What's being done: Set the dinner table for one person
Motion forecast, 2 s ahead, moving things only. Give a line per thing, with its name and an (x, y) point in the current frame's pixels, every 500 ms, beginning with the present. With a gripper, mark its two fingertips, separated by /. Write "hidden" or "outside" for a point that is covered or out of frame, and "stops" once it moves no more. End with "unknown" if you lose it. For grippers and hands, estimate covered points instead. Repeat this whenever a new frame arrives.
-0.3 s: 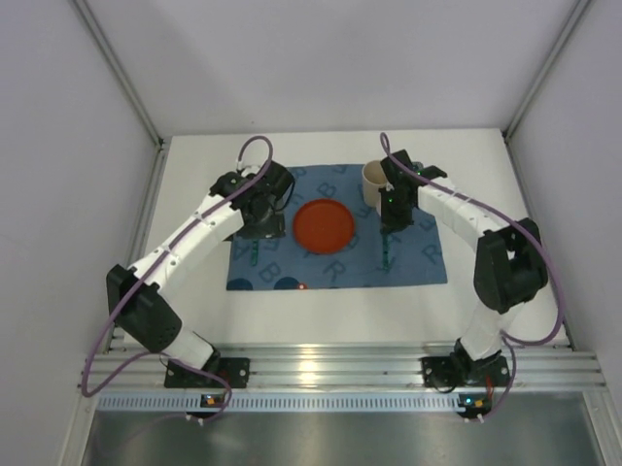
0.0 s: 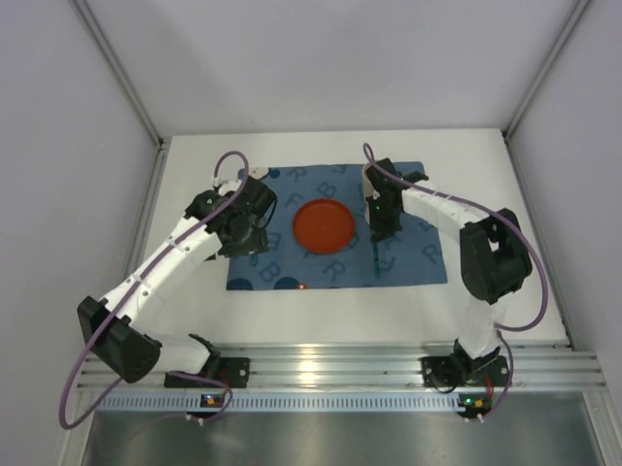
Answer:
robot's left gripper: (216, 256)/(253, 251) (215, 255)/(252, 249) (217, 254)/(254, 249) (228, 251)/(265, 244) (208, 255)/(242, 247)
robot's right gripper: (374, 240)/(376, 240) (369, 234)/(375, 234) (367, 232)/(383, 233) (383, 230)/(415, 226) (401, 264)/(433, 266)

